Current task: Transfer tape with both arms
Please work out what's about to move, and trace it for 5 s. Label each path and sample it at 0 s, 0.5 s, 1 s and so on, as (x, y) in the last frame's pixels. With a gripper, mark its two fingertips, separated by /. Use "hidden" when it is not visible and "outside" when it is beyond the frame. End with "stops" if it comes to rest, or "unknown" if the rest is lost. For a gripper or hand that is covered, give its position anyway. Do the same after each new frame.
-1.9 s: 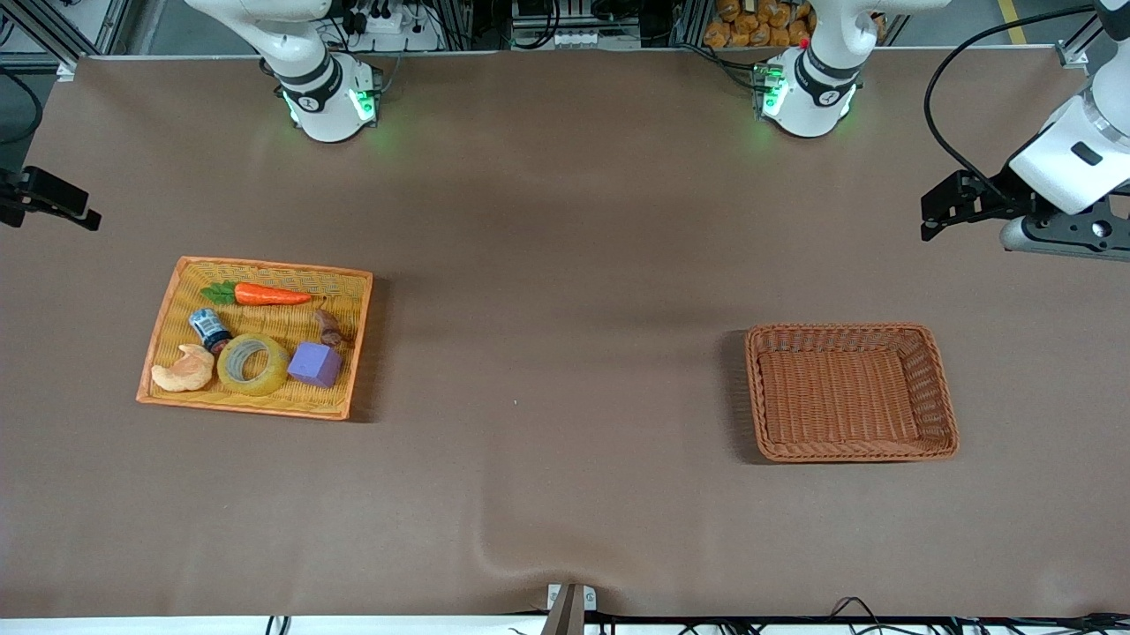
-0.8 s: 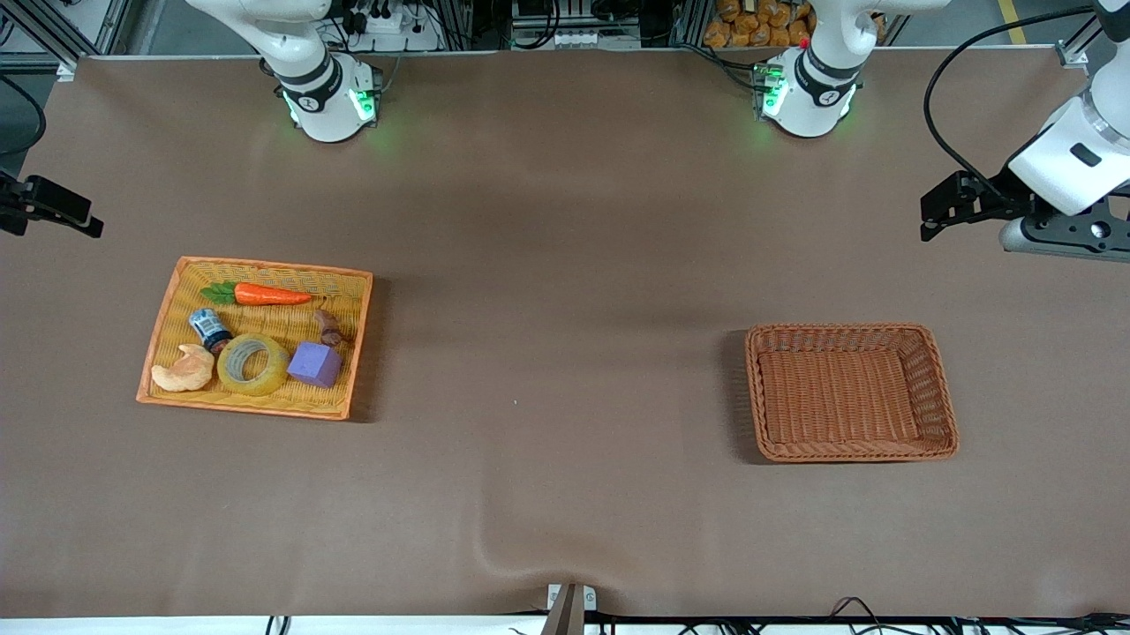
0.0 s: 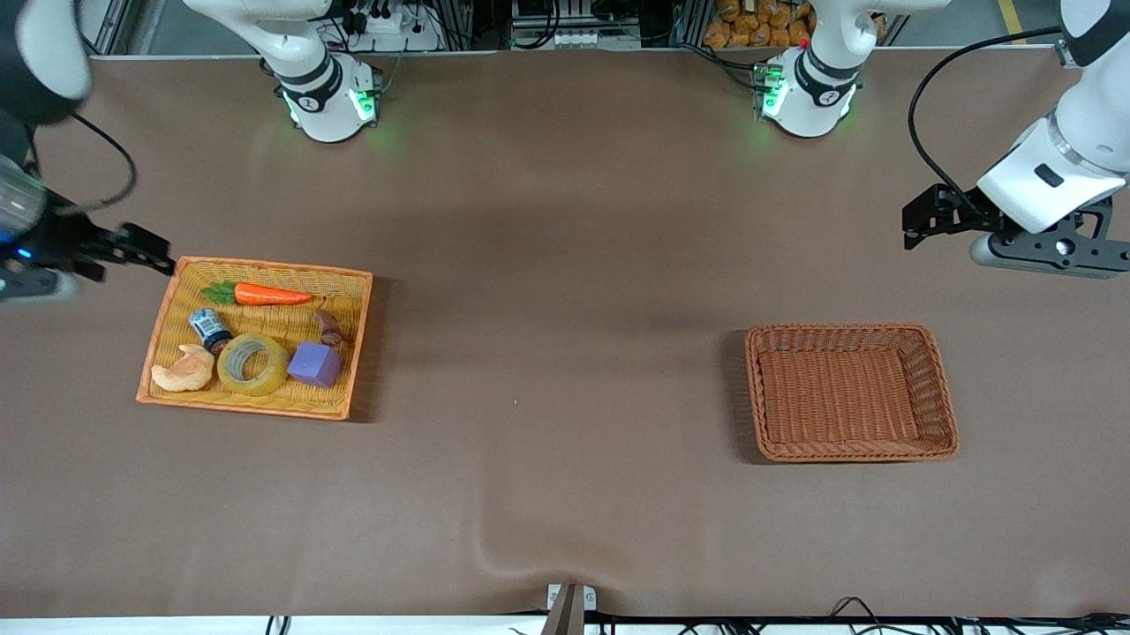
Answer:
yellow tape roll: (252, 365) (252, 365) (252, 365) (252, 365) (252, 365) (252, 365) (250, 364) (243, 361) (312, 358) (420, 356) (528, 354)
robot's left gripper: (910, 245)/(985, 253) (896, 262)/(968, 271) (871, 291)/(937, 297) (854, 307)/(916, 308) (837, 315)/(894, 312) (831, 321)/(887, 316) (812, 324)/(865, 319) (806, 325)/(860, 320) stops
robot's right gripper: (106, 275)/(171, 269) (193, 332)/(248, 317) (255, 354)/(303, 328) (223, 361)/(266, 331) (230, 362)/(271, 331) (242, 358)/(280, 329) (262, 352)/(275, 342) (255, 346)/(264, 339) (321, 337)/(333, 331) (491, 343)/(503, 342) (575, 348)/(586, 348)

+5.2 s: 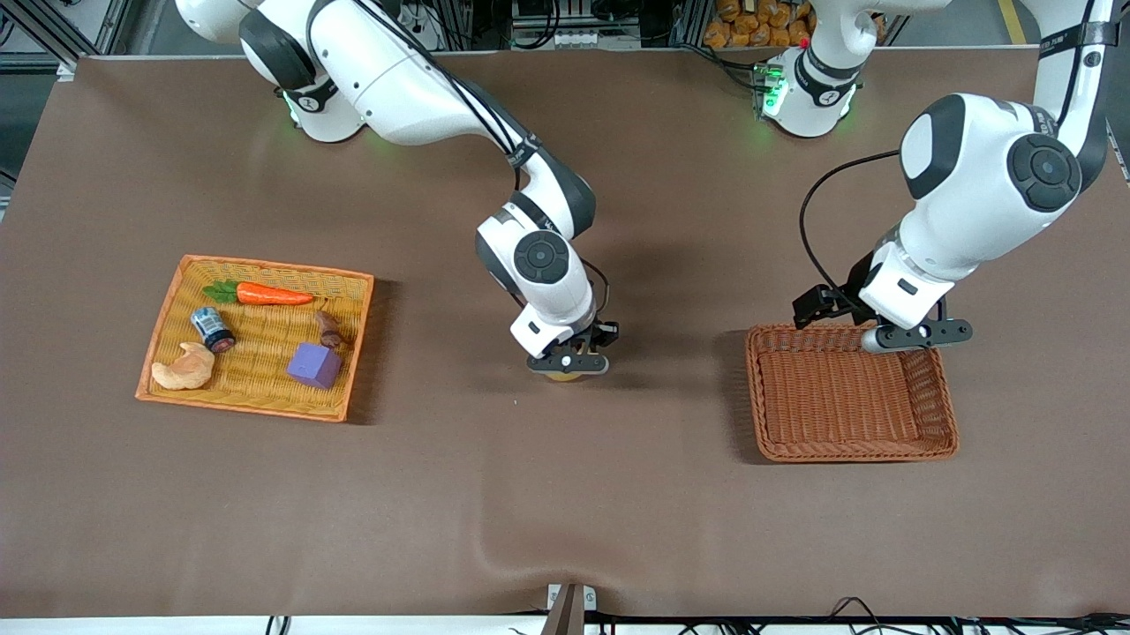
yellow tape roll: (563, 353) (560, 349) (560, 349) (560, 349) (560, 349) (560, 349) (560, 349) (560, 350) (562, 356) (566, 366) (597, 376)
robot's left gripper: (799, 325)/(852, 320) (738, 317)/(791, 307) (685, 329)/(735, 311) (612, 324)/(658, 302) (578, 332)/(618, 308) (566, 344)/(605, 319) (566, 349)/(603, 325) (565, 351)/(600, 326) (578, 348)/(588, 341) (574, 354)/(583, 347) (603, 362)/(612, 354)
robot's right gripper: (580, 347)/(591, 347) (568, 351)/(593, 351) (470, 368)/(524, 368) (333, 375)/(393, 377) (214, 333)/(275, 337) (140, 271)/(202, 277) (95, 273)/(161, 276) (86, 269)/(156, 272) (93, 260)/(161, 264) stops

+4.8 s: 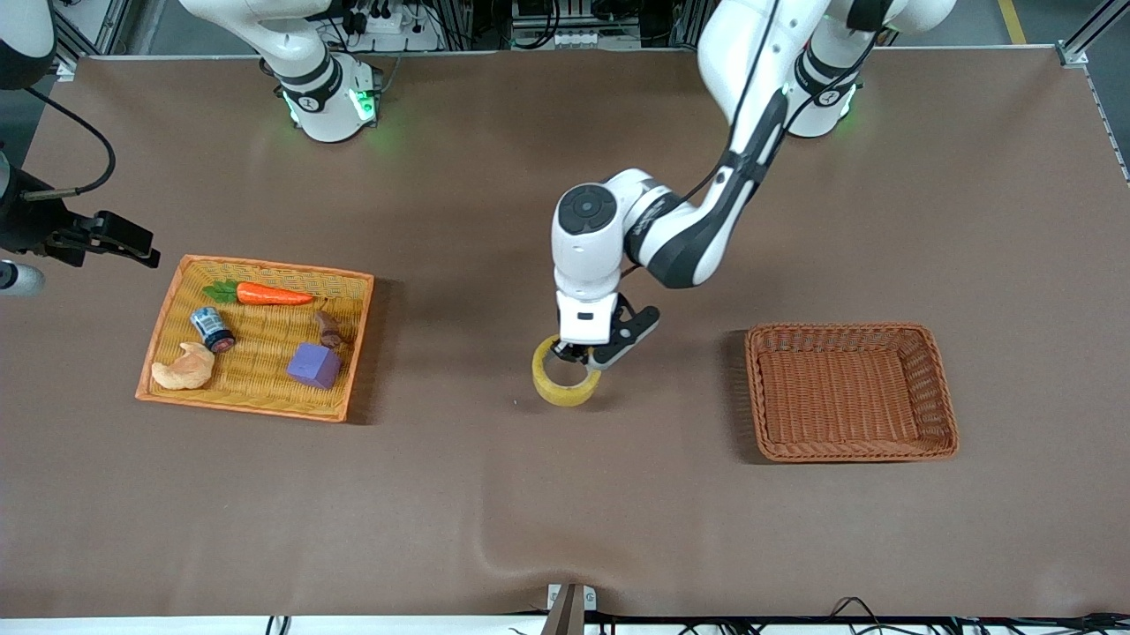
yellow tape roll: (567, 370) (641, 384) (744, 398) (842, 385) stops
robot's left gripper: (581, 359)/(590, 352) (659, 371)/(667, 362) (763, 387)/(773, 379) (862, 378)/(874, 371) (876, 377)/(889, 373) (862, 373)/(873, 370) (865, 386)/(882, 379) (869, 388)/(922, 379) (893, 318)/(956, 317) (923, 249)/(995, 247) (937, 219)/(1013, 227)

